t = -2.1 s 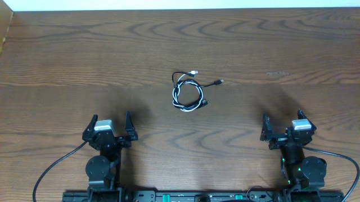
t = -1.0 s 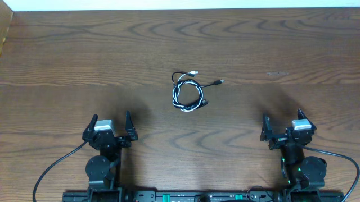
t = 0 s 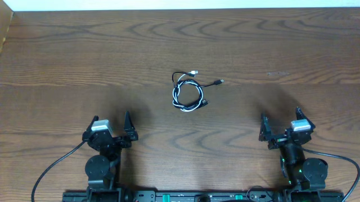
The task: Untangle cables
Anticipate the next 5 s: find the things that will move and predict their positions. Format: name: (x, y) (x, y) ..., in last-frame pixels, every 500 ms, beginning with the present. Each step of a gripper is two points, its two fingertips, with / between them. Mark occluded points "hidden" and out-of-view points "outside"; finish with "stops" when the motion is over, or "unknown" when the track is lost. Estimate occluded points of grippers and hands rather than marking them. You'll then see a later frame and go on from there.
black cable: (191, 91) (191, 91) (191, 91) (191, 91) (191, 91) (191, 91) (192, 92) (191, 88) (186, 87) (189, 95) (200, 101)
white cable: (188, 94) (188, 94) (188, 94) (188, 94) (188, 94) (188, 94) (189, 93) (187, 88) (181, 84) (184, 94) (198, 100)
robot's left gripper: (100, 116)/(129, 112) (109, 98)/(139, 101) (139, 75)/(167, 81) (159, 67)/(180, 71) (172, 80)/(185, 82) (169, 85)/(181, 86) (181, 83)/(181, 83) (188, 68)/(189, 68) (189, 83)/(190, 83) (198, 98)/(203, 100) (199, 111)/(210, 118)
robot's right gripper: (262, 114)/(294, 109) (261, 110)/(292, 103) (254, 88)/(282, 82) (245, 83)/(268, 80) (244, 84)/(266, 82) (243, 85)/(266, 83) (244, 85)/(266, 83) (244, 84)/(264, 83) (238, 87)/(257, 86) stops

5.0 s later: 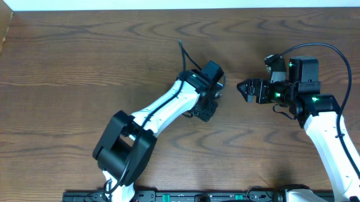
black cable: (200, 101) (200, 102) (196, 121) (196, 121) (197, 121) (199, 118) (200, 107) (196, 84) (193, 75) (187, 79) (183, 83)
white cable: (198, 100) (198, 101) (192, 120) (192, 120) (193, 120) (195, 119) (193, 108) (191, 86) (188, 78) (185, 82) (181, 87)
robot's left gripper: (199, 111)/(210, 118) (199, 106)/(217, 116) (198, 90)/(218, 102) (192, 108)/(208, 118) (203, 119)/(214, 126) (209, 115)/(218, 120) (211, 112)/(212, 113) (195, 68)/(196, 67) (198, 63)/(198, 62) (196, 63)/(197, 62) (176, 70)/(176, 69)
robot's right gripper: (238, 85)/(259, 85) (246, 79)/(268, 81) (246, 79)/(268, 81) (246, 79)/(268, 81) (246, 80)/(268, 83) (247, 81)/(269, 83) (248, 80)/(270, 83) (246, 80)/(267, 82) (223, 77)/(239, 74) (212, 75)/(225, 70) (204, 83)/(219, 82)

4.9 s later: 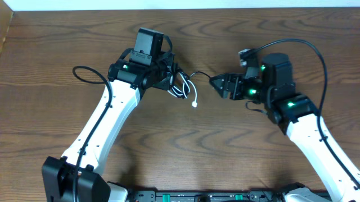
black cable: (183, 82) (182, 85) (181, 87) (180, 91) (181, 95) (186, 103) (188, 107) (180, 109) (183, 115) stops
white cable: (182, 86) (178, 89) (176, 91) (176, 94) (180, 98) (184, 106) (185, 110) (178, 111) (181, 116) stops
robot's left gripper: (177, 69)/(177, 68) (174, 73)/(174, 72) (173, 74)/(173, 73) (171, 81)/(171, 80) (179, 85)/(179, 84) (180, 99)/(180, 98) (187, 97)/(187, 96) (176, 100)/(176, 99) (182, 104)/(186, 98) (171, 94)/(182, 92) (169, 101)/(184, 104)
robot's right gripper: (209, 80)/(224, 80) (195, 93)/(205, 92) (196, 98)/(197, 98) (193, 93)/(193, 93) (187, 87)/(187, 87) (193, 83)/(193, 83) (192, 87)/(194, 87) (207, 92)/(221, 93) (226, 88)/(242, 92) (226, 88)/(244, 92) (226, 92)/(244, 96)

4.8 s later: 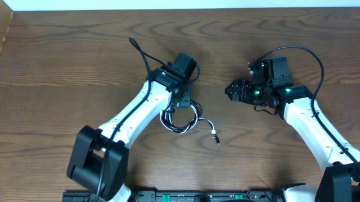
black cable: (184, 117) (184, 117) (187, 115) (178, 77) (186, 80) (194, 83) (207, 86) (216, 91) (224, 101) (223, 107) (223, 109)
white cable: (183, 117) (183, 117) (186, 116) (178, 80) (186, 82) (194, 84) (207, 87) (215, 93) (224, 101) (224, 106) (224, 109)
robot's left gripper: (173, 100)/(183, 101) (166, 104)/(181, 109) (176, 110)/(177, 110) (168, 80)/(168, 80) (172, 80)/(173, 80) (183, 83)/(184, 83) (192, 76)/(192, 75) (187, 74)/(188, 73) (182, 84)/(185, 82) (201, 96)/(208, 94) (205, 98)/(215, 95)
robot's right gripper: (226, 90)/(244, 94) (226, 92)/(244, 96) (226, 90)/(242, 93) (212, 83)/(224, 84) (199, 85)/(208, 85) (202, 82)/(202, 82) (219, 87)/(219, 87) (222, 89)/(222, 89) (229, 96)/(229, 96) (235, 105)/(235, 105) (229, 104)/(240, 106)

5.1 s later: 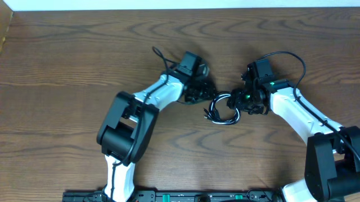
black cable: (223, 109) (223, 109) (226, 105) (215, 102) (202, 95) (202, 92) (203, 88) (203, 88) (208, 77) (214, 78) (210, 88)
white cable: (224, 109) (224, 109) (226, 105) (217, 100) (202, 94) (201, 90) (201, 88) (201, 88) (206, 78) (214, 78) (209, 88)
robot's left gripper: (209, 98)/(219, 96) (213, 98)/(224, 99) (209, 97)/(216, 97) (203, 100)/(204, 100) (194, 83)/(195, 83) (197, 82)/(198, 81) (198, 77)/(199, 77) (198, 77)/(199, 76) (205, 81)/(205, 81) (209, 88)/(210, 88) (218, 83)/(218, 83)
robot's right gripper: (228, 104)/(241, 107) (227, 104)/(242, 107) (234, 102)/(249, 106) (233, 90)/(246, 91) (220, 91)/(231, 91) (211, 96)/(222, 100) (205, 94)/(211, 99) (207, 93)/(207, 93) (218, 78)/(218, 78) (215, 69)/(215, 69) (204, 81)/(206, 83)

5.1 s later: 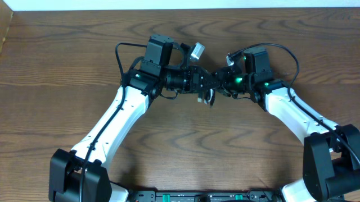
black cable: (208, 90) (215, 100) (201, 107) (193, 113) (193, 113) (194, 113) (198, 114) (199, 109) (200, 99) (201, 90) (206, 88)
white cable: (208, 90) (215, 99) (204, 105) (197, 109) (197, 109) (198, 110) (201, 110) (203, 104) (205, 91) (206, 81) (212, 79)
robot's left gripper: (218, 84)/(219, 84) (214, 89)/(215, 89) (187, 108)/(195, 108) (174, 97)/(190, 97) (180, 109)/(191, 108) (181, 112)/(188, 111) (186, 116)/(187, 115) (197, 100)/(198, 100) (206, 83)/(207, 83) (209, 65)/(209, 65) (206, 54)/(206, 54)
robot's right gripper: (203, 79)/(208, 84) (223, 86)/(230, 93) (233, 94)/(243, 99) (232, 93)/(245, 99) (232, 92)/(245, 99) (231, 91)/(245, 98) (231, 91)/(245, 98) (221, 87)/(232, 90) (213, 85)/(222, 85) (211, 85)/(221, 84) (227, 83)/(240, 89)

